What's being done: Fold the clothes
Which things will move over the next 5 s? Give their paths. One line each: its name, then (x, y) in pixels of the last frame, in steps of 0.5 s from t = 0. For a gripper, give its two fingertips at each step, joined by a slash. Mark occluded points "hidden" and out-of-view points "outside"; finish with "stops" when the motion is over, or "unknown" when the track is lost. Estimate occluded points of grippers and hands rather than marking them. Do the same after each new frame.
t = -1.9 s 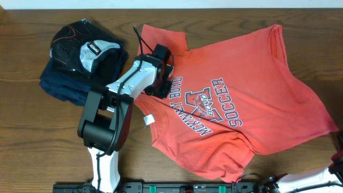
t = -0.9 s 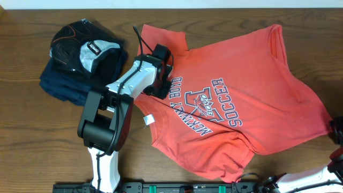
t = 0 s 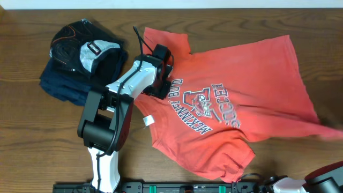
red soccer T-shirt: (223, 101) (225, 102) (225, 102) (235, 98) (242, 96) (241, 96) (229, 96) (210, 97) (212, 95) (216, 91) (219, 90)
robot's left gripper: (154, 93)/(162, 96) (152, 94)/(161, 98) (151, 88)/(163, 92) (152, 83)/(167, 88) (165, 108)/(175, 112) (169, 116)/(170, 117) (129, 90)/(130, 90) (128, 85)/(138, 86) (139, 91)/(153, 94) (148, 105)/(163, 109) (149, 130)/(154, 131)
robot's right gripper: outside (341, 100)/(342, 100) (283, 76)/(283, 76) (304, 64)/(304, 64) (341, 57)/(342, 60) outside outside (310, 65)/(310, 65) (282, 71)/(282, 71) (306, 61)/(306, 61) (327, 37)/(329, 39)

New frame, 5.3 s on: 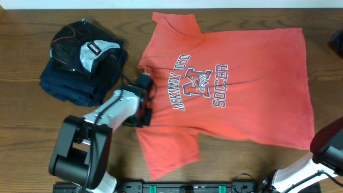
red soccer T-shirt: (221, 88) (215, 91) (214, 93) (219, 92) (219, 92) (219, 92) (219, 92) (219, 92) (219, 92) stops
robot's left gripper: (136, 124)/(137, 124) (120, 123)/(124, 123) (116, 120)/(132, 121) (117, 114)/(136, 114) (109, 110)/(132, 110) (122, 146)/(142, 142) (129, 165)/(143, 160) (134, 167)/(142, 163) (142, 165)/(143, 165) (142, 138)/(142, 138) (141, 136)/(141, 136)
robot's right gripper: (328, 40)/(330, 42) (284, 67)/(286, 68) (297, 74)/(297, 74) (314, 67)/(322, 72) outside (310, 82)/(322, 94) (295, 97)/(305, 108) (296, 93)/(306, 104) (297, 92)/(308, 104) (321, 123)/(329, 139) (305, 153)/(309, 166)

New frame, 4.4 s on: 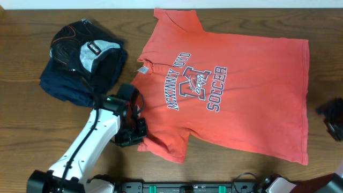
red soccer T-shirt: (220, 91) (221, 90) (221, 90) (221, 90) (220, 90) (220, 88) (221, 80) (222, 73) (222, 72) stops
robot's left gripper: (142, 142)/(143, 142) (141, 136)/(141, 136) (141, 137)/(141, 137) (140, 138)/(141, 137) (140, 139)/(141, 138) (141, 142)/(142, 142) (146, 109)/(146, 109) (141, 86)/(141, 85) (144, 77)/(145, 77) (146, 63)/(147, 63) (146, 64)/(147, 65)
robot's right gripper: (318, 113)/(328, 129) (306, 151)/(310, 164) (302, 162)/(304, 171) (306, 164)/(306, 164) (315, 152)/(315, 152) (321, 139)/(321, 139) (324, 113)/(324, 113) (320, 100)/(320, 100) (311, 88)/(311, 88) (316, 85)/(316, 85) (318, 84)/(318, 84)

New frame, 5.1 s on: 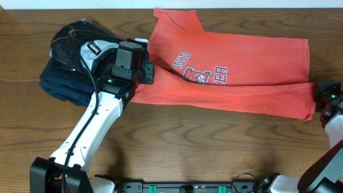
robot's left gripper: (145, 64)/(146, 64) (144, 64)/(144, 64) (141, 64)/(141, 64) (139, 64)/(140, 64) (138, 61)/(139, 61) (131, 69)/(144, 70) (130, 92)/(146, 93) (134, 103)/(149, 105) (134, 103)/(135, 103) (125, 103)/(125, 103) (127, 106)/(136, 105)
robot's right gripper: (317, 84)/(317, 84) (311, 86)/(311, 86) (314, 93)/(314, 93) (319, 92)/(319, 94) (311, 86)/(313, 95) (294, 96)/(298, 106) (286, 110)/(292, 121) (301, 110)/(307, 123) (307, 121)/(308, 124) (323, 115)/(325, 119) (308, 124)/(313, 135)

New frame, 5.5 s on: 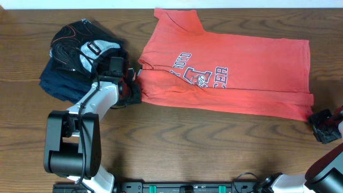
robot's left gripper: (129, 98)/(140, 97) (134, 100)/(135, 100) (134, 100)/(135, 100) (134, 100)/(135, 100) (130, 103)/(131, 103) stops
robot's right gripper: (310, 122)/(315, 132) (310, 122)/(314, 132) (309, 123)/(311, 127) (313, 120)/(313, 120) (323, 107)/(323, 107) (314, 118)/(315, 120) (313, 120)/(316, 127) (307, 129)/(310, 134) (306, 119)/(308, 126) (311, 112)/(313, 118) (307, 112)/(307, 112)

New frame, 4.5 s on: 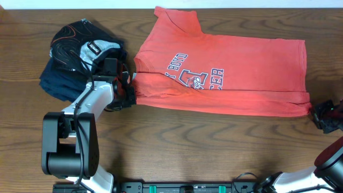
red soccer T-shirt: (220, 71) (220, 71) (220, 68) (220, 67) (220, 71) (220, 71) (220, 74) (219, 78) (219, 79) (219, 79) (221, 90)
robot's left gripper: (129, 103)/(130, 103) (129, 103)/(130, 103) (129, 103)/(130, 103) (129, 103)/(130, 103) (129, 103)/(130, 103) (129, 104)/(129, 104) (129, 107)/(129, 107) (118, 109)/(129, 108) (129, 96)/(130, 96) (134, 114)/(134, 114) (129, 145)/(129, 145)
robot's right gripper: (311, 112)/(313, 118) (307, 112)/(307, 112) (322, 96)/(322, 96) (331, 100)/(331, 100) (316, 101)/(321, 105) (302, 112)/(303, 112) (311, 123)/(312, 125) (315, 110)/(317, 116) (295, 102)/(295, 102) (294, 121)/(294, 121) (305, 134)/(305, 135)

